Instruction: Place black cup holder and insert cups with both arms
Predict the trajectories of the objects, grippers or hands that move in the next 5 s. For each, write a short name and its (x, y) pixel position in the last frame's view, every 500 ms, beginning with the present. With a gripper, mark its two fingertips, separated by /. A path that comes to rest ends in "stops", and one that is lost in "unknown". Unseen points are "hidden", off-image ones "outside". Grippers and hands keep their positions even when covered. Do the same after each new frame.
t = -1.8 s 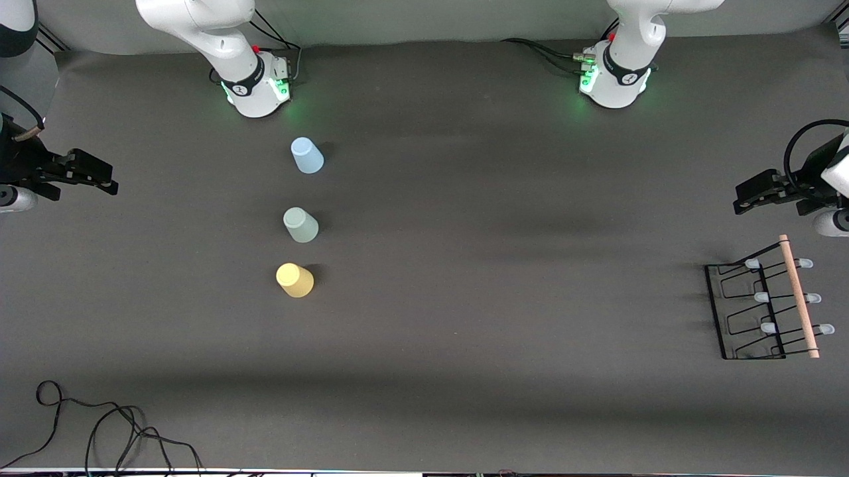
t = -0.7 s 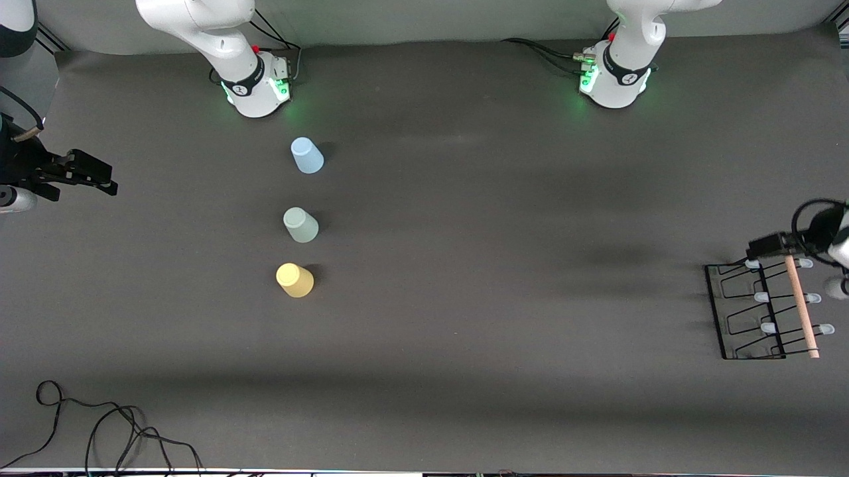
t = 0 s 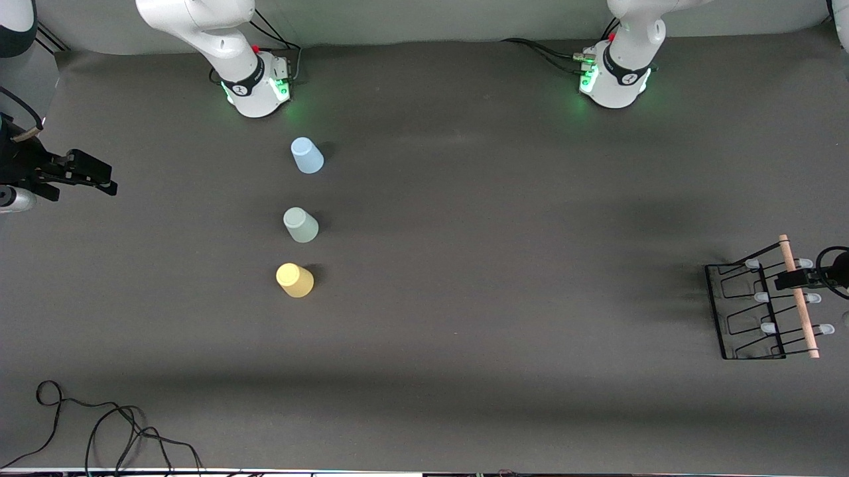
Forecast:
black wire cup holder with wooden handle: (765, 303) (766, 303) (766, 303) (767, 303) (764, 308) (722, 300) (653, 286) (582, 272) (526, 262) (493, 257) (464, 252)
robot's left gripper: (779, 284)/(827, 282) (776, 288)/(821, 289) (776, 291)/(806, 293) (789, 293)/(797, 294) (792, 298)/(800, 299) (744, 297)/(752, 298) (675, 272)/(682, 273) (596, 255)/(603, 254) (511, 250)/(519, 249) (470, 246)/(477, 246) (454, 237)/(461, 237)

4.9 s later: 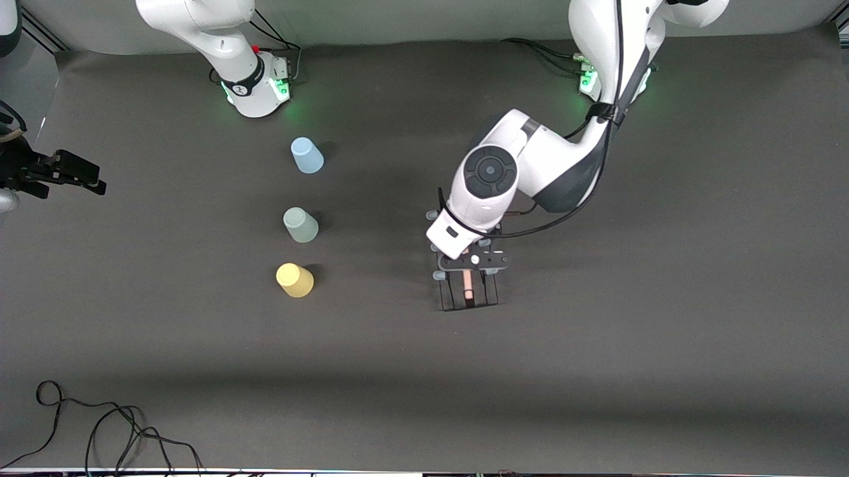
black wire cup holder with wooden handle: (466, 253) (459, 248) (455, 245) stops
robot's left gripper: (458, 240)/(465, 239) (451, 235)/(458, 234) (448, 230)/(455, 229) (431, 227)/(462, 225) (464, 246)/(507, 239) (574, 255)/(624, 252) (644, 258)/(697, 262) (711, 227)/(767, 235) (731, 218)/(787, 224) (729, 226)/(784, 225) (735, 235)/(791, 235)
robot's right gripper: (50, 193)/(102, 190) (51, 192)/(104, 189) (55, 192)/(107, 188) (102, 192)/(149, 195) (167, 215)/(209, 221) (216, 247)/(252, 255) (254, 274)/(287, 283) (264, 275)/(294, 286) (267, 270)/(296, 282) (275, 270)/(299, 280) (286, 280)/(307, 290)

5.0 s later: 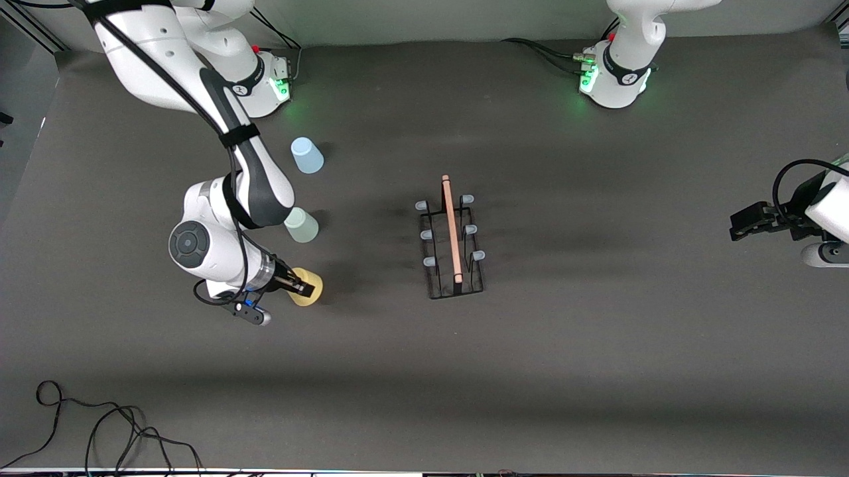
yellow cup: (304, 286) (352, 279) (401, 272) (423, 270) (432, 264) (439, 257) (445, 258) stops
robot's right gripper: (288, 280)/(309, 290) (335, 274)/(357, 288) (394, 259)/(415, 275) (409, 259)/(430, 274) (412, 258)/(434, 274) (429, 244)/(451, 258) (422, 243)/(452, 263) (386, 254)/(417, 273) (287, 253)/(325, 263) (266, 239)/(301, 246) (280, 226)/(312, 231)

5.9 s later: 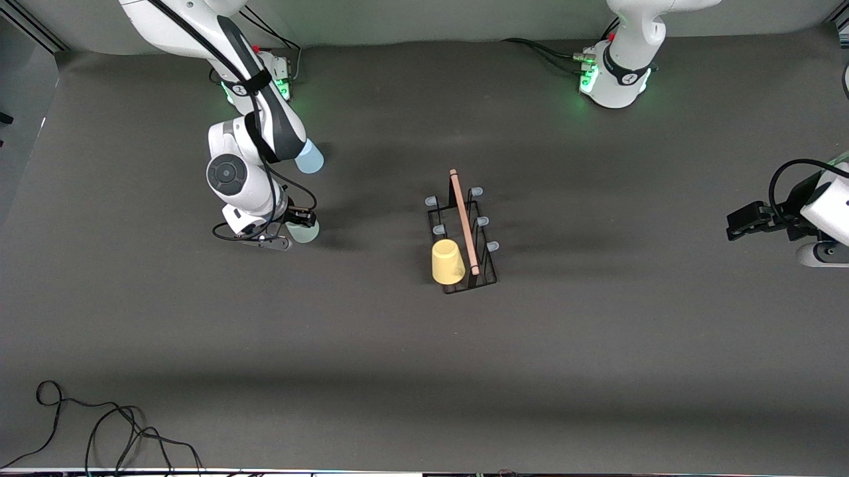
pale green cup: (302, 225) (333, 216) (373, 204) (416, 196) (428, 200) (432, 205) stops
robot's right gripper: (284, 220)/(307, 224) (294, 215)/(316, 220) (357, 191)/(380, 200) (405, 185)/(428, 195) (412, 187)/(435, 197) (417, 190)/(441, 200) (416, 190)/(441, 200) (416, 190)/(441, 201) (380, 200)/(409, 213) (263, 218)/(303, 232) (129, 205)/(173, 216)

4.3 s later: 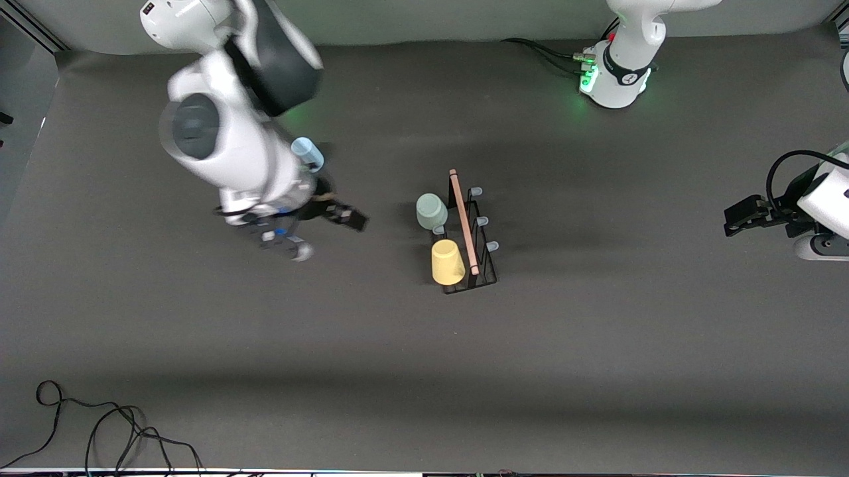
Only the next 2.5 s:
robot's right gripper: (318, 211)/(357, 227) (186, 216)/(226, 229) (103, 199)/(148, 210) (96, 202)/(141, 212) (68, 200)/(117, 203) (50, 190)/(99, 194)

